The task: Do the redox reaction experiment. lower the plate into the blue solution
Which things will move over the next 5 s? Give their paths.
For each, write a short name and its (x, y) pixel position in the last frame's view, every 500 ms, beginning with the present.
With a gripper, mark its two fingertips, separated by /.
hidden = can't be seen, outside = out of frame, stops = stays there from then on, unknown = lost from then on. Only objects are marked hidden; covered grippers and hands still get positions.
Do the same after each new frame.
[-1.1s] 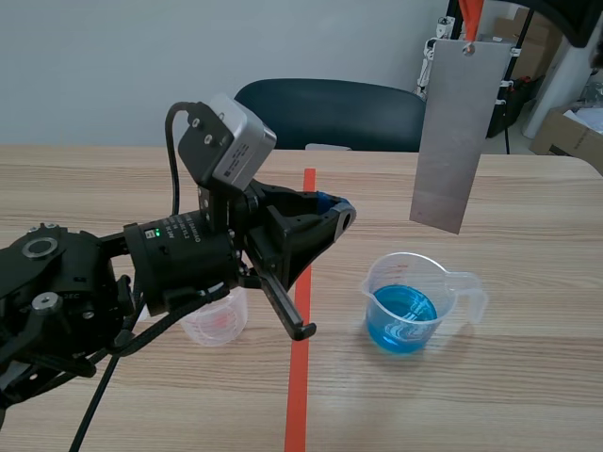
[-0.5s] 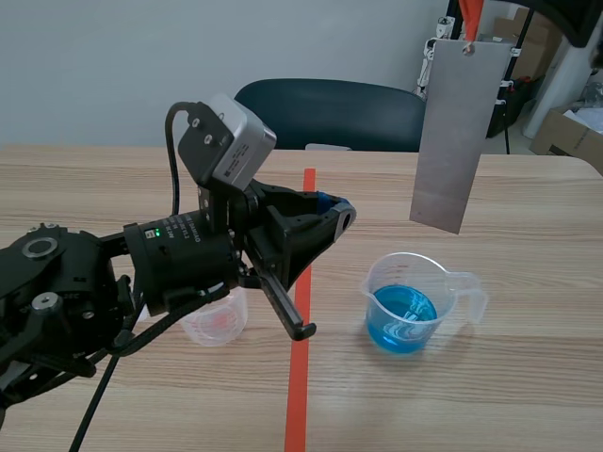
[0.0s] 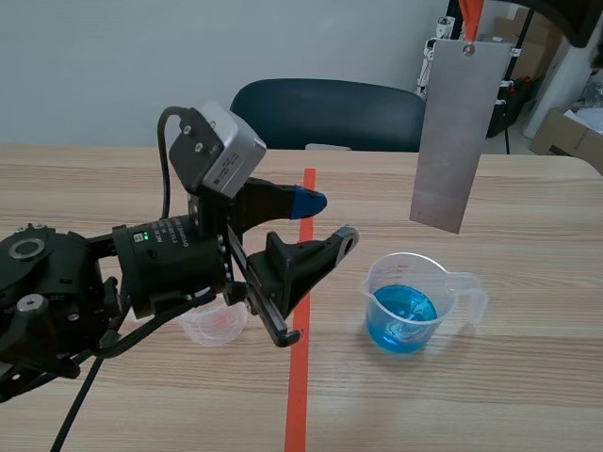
metal plate with orange tab: (454, 133) (454, 136) (453, 146) (444, 159) (443, 166) (440, 180) (436, 193) (430, 207) (420, 223) (410, 243) (414, 271)
robot's left gripper: (327, 210)/(351, 236) (284, 247)/(312, 288) (220, 273)/(251, 334) (164, 304)/(186, 385) (99, 332)/(106, 450) (39, 298)/(48, 402) (33, 302)/(31, 422) (30, 298)/(23, 425) stops
robot's right gripper: outside outside outside (445, 4)/(445, 3) (446, 12)/(447, 11) (432, 42)/(433, 41) (442, 65)/(443, 65) (432, 74)/(433, 74) (415, 100)/(416, 100) (399, 134)/(400, 133) (398, 178)/(399, 177)

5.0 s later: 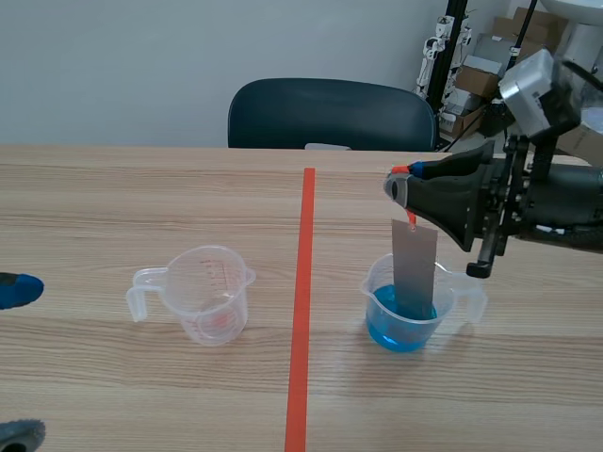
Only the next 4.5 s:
robot's right gripper: (398, 178)/(399, 177) (394, 194)/(394, 193) (394, 204)/(395, 202) stops

